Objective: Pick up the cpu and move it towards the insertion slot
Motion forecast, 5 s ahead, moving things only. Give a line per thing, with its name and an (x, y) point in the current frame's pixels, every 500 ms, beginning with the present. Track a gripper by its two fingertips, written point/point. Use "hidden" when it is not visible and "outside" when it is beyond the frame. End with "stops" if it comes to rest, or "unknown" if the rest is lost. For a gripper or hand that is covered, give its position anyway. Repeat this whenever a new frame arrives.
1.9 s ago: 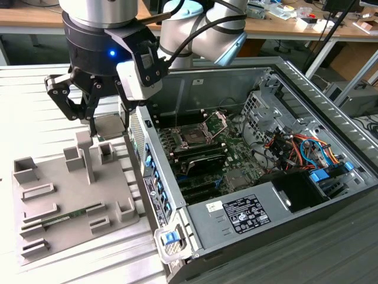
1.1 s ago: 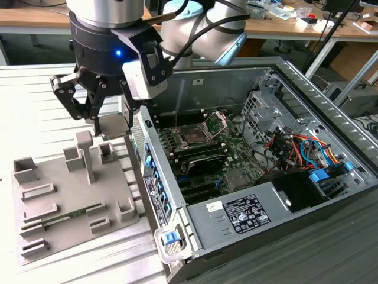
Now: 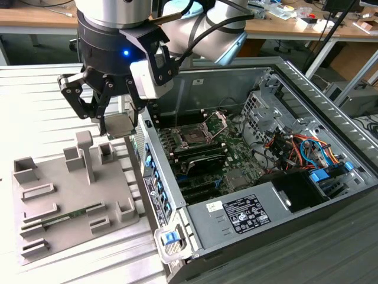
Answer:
square silver CPU: (119, 125) (123, 125) (125, 125) (127, 124) (129, 124) (131, 123) (132, 123) (134, 123) (136, 122) (138, 122) (140, 122)
gripper: (132, 124)/(105, 131) (135, 123)/(108, 130) (137, 123)/(111, 130) (139, 123)/(112, 129) (141, 122)/(115, 129) (143, 122)/(117, 129) (144, 122)/(118, 129) (146, 122)/(120, 128) (147, 122)/(121, 128) (149, 121)/(124, 128) (151, 121)/(126, 127)

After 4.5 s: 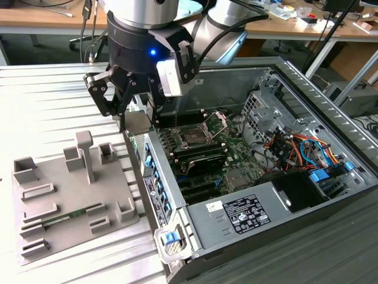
square silver CPU: (138, 122) (140, 122) (142, 122) (145, 121) (147, 121) (149, 121) (151, 121) (154, 120) (156, 120) (158, 120) (159, 120)
gripper: (149, 121)/(124, 128) (151, 121)/(126, 127) (153, 121)/(128, 127) (155, 120)/(130, 127) (157, 120)/(132, 126) (159, 120)/(135, 126) (161, 120)/(137, 126) (164, 119)/(139, 125) (166, 119)/(141, 125) (167, 119)/(143, 125) (169, 119)/(145, 125)

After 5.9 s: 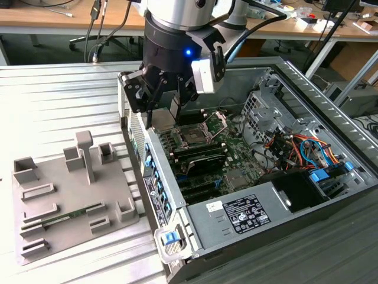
square silver CPU: (163, 119) (165, 119) (168, 119) (170, 118) (172, 118) (175, 118) (178, 118) (181, 118) (183, 117) (186, 117) (188, 117)
gripper: (172, 118)/(149, 124) (175, 118)/(151, 124) (177, 118)/(154, 124) (179, 118)/(156, 123) (181, 117)/(158, 123) (184, 117)/(161, 123) (186, 117)/(164, 122) (189, 116)/(167, 122) (191, 116)/(170, 122) (194, 116)/(172, 122) (196, 116)/(175, 121)

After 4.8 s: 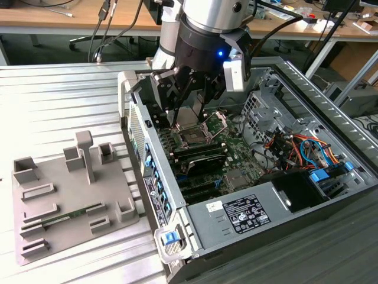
square silver CPU: (187, 117) (189, 117) (190, 117) (190, 117) (192, 117) (194, 117) (197, 116) (200, 116) (203, 115) (205, 115) (208, 115)
gripper: (195, 116)/(174, 121) (197, 116)/(176, 121) (198, 116)/(177, 121) (199, 116)/(177, 121) (199, 116)/(177, 120) (202, 116)/(180, 119) (206, 116)/(185, 119) (209, 115)/(188, 119) (211, 115)/(190, 118) (213, 115)/(193, 118) (215, 114)/(195, 118)

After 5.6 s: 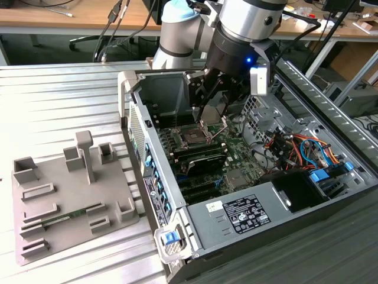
square silver CPU: (210, 115) (213, 115) (215, 115) (217, 114) (220, 113) (221, 112) (222, 110) (223, 109) stops
gripper: (218, 114)/(198, 117) (220, 114)/(200, 117) (222, 114)/(203, 117) (225, 113)/(205, 117) (226, 112)/(207, 115) (228, 110)/(209, 113) (229, 109)/(210, 112) (230, 108)/(212, 111) stops

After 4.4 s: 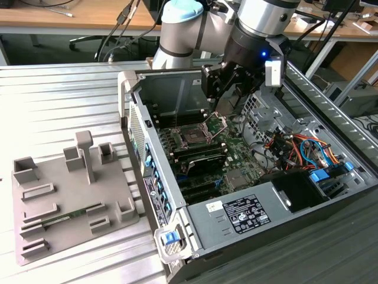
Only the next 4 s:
gripper: (231, 106)/(213, 109) (231, 106)/(213, 109) (231, 106)/(213, 109) (231, 105)/(212, 108) (230, 103)/(212, 106) (231, 101)/(213, 104) (231, 100)/(213, 102) (232, 99)/(214, 101) (234, 100)/(217, 102)

